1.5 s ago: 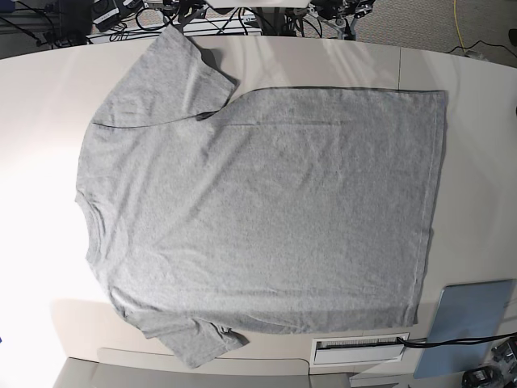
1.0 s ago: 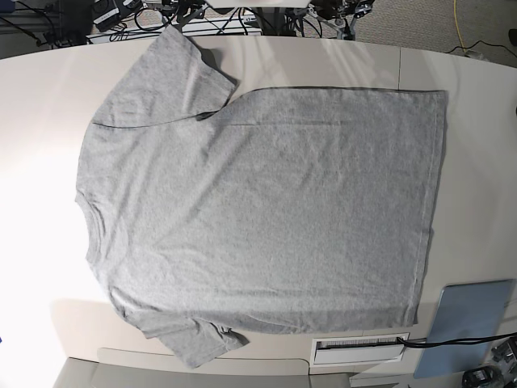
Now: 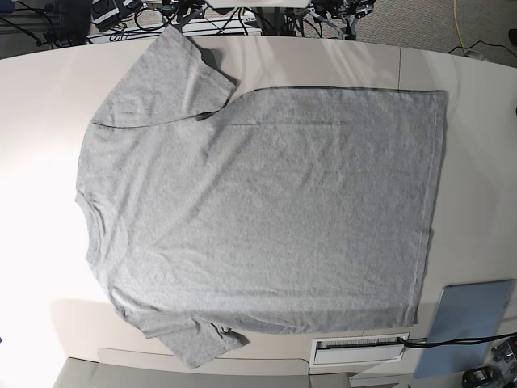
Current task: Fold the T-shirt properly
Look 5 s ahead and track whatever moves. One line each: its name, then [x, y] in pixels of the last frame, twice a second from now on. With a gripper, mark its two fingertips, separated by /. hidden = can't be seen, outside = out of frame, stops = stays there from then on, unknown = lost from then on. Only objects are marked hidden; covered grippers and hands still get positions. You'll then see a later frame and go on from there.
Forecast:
robot's left gripper: [334, 13]/[318, 17] [335, 13]/[319, 16] [330, 14]/[314, 15] [341, 3]/[325, 4] [355, 2]/[338, 2] [362, 0]/[344, 1] outside [367, 1]/[349, 1] [389, 14]/[370, 11] [433, 45]/[414, 33] [433, 101]/[416, 81]
robot's right gripper: [204, 21]/[190, 20] [204, 22]/[190, 21] [195, 11]/[180, 14] [179, 10]/[165, 13] outside/[163, 3] outside/[162, 3] outside/[162, 2] outside outside outside/[141, 6] [145, 33]/[129, 48]

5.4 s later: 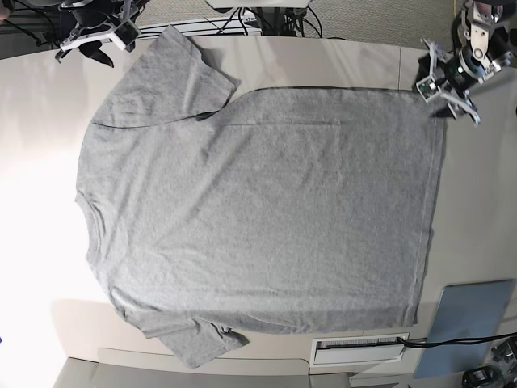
grey T-shirt: [255, 205] [254, 206] [253, 207] [253, 208] [253, 207] [253, 190] [250, 166] [249, 185] [247, 201] [248, 205] [248, 205]
robot's left gripper: [433, 117]/[419, 94] [429, 130]/[421, 114] [424, 118]/[423, 116] [424, 118]/[423, 116] [424, 119]/[424, 117] [423, 95]/[422, 94] [436, 78]/[435, 77] [455, 118]/[454, 116] [430, 151]/[429, 149] [431, 186]/[429, 185] [430, 182]/[429, 181]
robot's right gripper: [144, 39]/[128, 54] [133, 50]/[116, 64] [124, 61]/[116, 77] [153, 80]/[148, 96] [153, 92]/[153, 93] [129, 65]/[128, 66] [124, 40]/[123, 42] [124, 105]/[124, 106] [125, 148]/[124, 149] [133, 155]/[132, 156] [136, 170]/[135, 171]

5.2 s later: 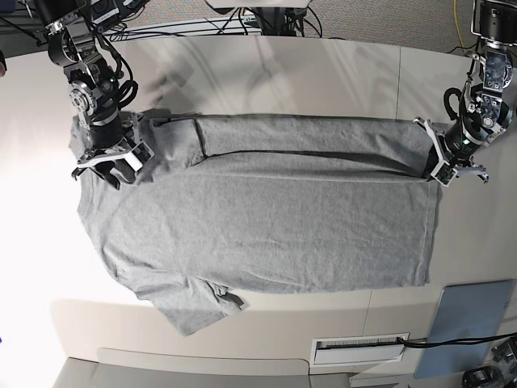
grey T-shirt: [248, 205] [248, 205] [244, 186] [240, 167] [237, 150] [241, 138] stops
robot's left gripper: [430, 182]/[429, 181] [433, 174]/[414, 164] [398, 159]/[398, 159] [400, 129]/[400, 129] [387, 73]/[386, 73] [402, 80]/[401, 80] [444, 183]/[418, 177] [443, 220]/[422, 222] [433, 215]/[413, 218] [414, 209]/[413, 209] [412, 209]/[411, 209]
robot's right gripper: [141, 166]/[129, 178] [129, 161]/[122, 165] [129, 151]/[129, 151] [118, 121]/[118, 121] [106, 75]/[106, 75] [94, 97]/[94, 98] [84, 146]/[72, 150] [98, 156]/[86, 160] [112, 151]/[100, 156] [112, 175]/[93, 182] [112, 223]/[93, 229]

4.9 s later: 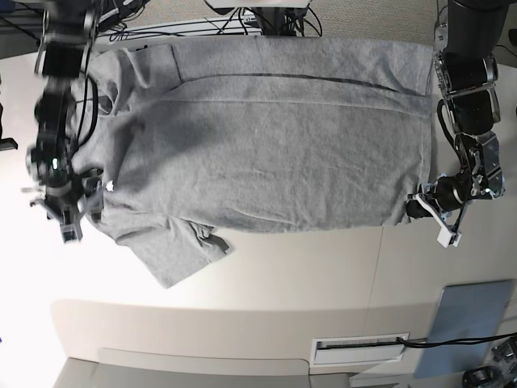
grey T-shirt: [241, 138] [241, 138] [241, 138] [241, 138] [240, 137] [237, 132] [237, 117] [237, 105] [237, 102] [237, 99] [237, 97]
robot's left gripper: [413, 209]/[411, 209] [412, 209]/[411, 209] [413, 209]/[411, 209] [418, 220]/[416, 220] [418, 208]/[417, 208] [427, 192]/[426, 192] [421, 170]/[419, 170] [426, 160]/[425, 159] [425, 146]/[424, 146] [427, 136]/[426, 136] [434, 132]/[415, 124]
robot's right gripper: [114, 213]/[94, 219] [108, 231]/[90, 235] [100, 228]/[99, 228] [102, 236]/[101, 236] [110, 229]/[108, 229] [103, 221]/[102, 222] [83, 169]/[82, 170] [86, 130]/[85, 131] [82, 125]/[80, 126] [81, 113]/[80, 114] [94, 107]/[77, 115]

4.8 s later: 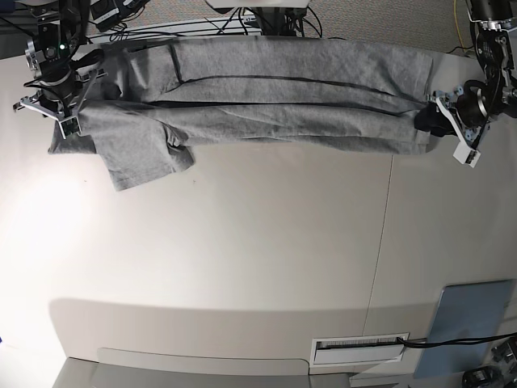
robot's right gripper: [89, 108]/[82, 111] [93, 130]/[75, 137] [118, 182]/[101, 186] [130, 182]/[116, 185] [130, 182]/[129, 182] [154, 156]/[153, 157] [178, 75]/[178, 76] [182, 60]/[181, 61] [175, 41]/[167, 51] [189, 63]/[173, 83] [170, 78]/[153, 97]

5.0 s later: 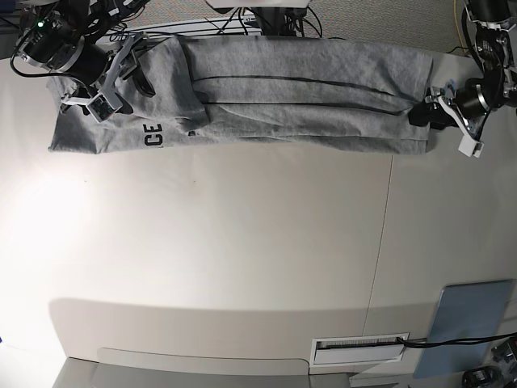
grey T-shirt: [239, 95] [256, 96] [272, 99] [259, 100] [234, 98] [224, 97] [220, 98] stops
robot's left gripper: [431, 126]/[414, 123] [409, 119]/[406, 119] [440, 132]/[437, 131] [409, 138]/[404, 136] [331, 118]/[327, 116] [269, 108]/[264, 105] [266, 130]/[240, 112] [286, 118]/[262, 97] [246, 96]/[228, 69] [253, 93]/[238, 64] [248, 85]/[239, 56]
robot's right gripper: [170, 78]/[153, 97] [170, 79]/[153, 98] [141, 105]/[121, 121] [123, 115]/[103, 129] [123, 115]/[103, 129] [121, 118]/[100, 131] [121, 117]/[100, 131] [120, 116]/[99, 129] [119, 117]/[98, 131] [117, 123]/[95, 136] [114, 128]/[92, 140]

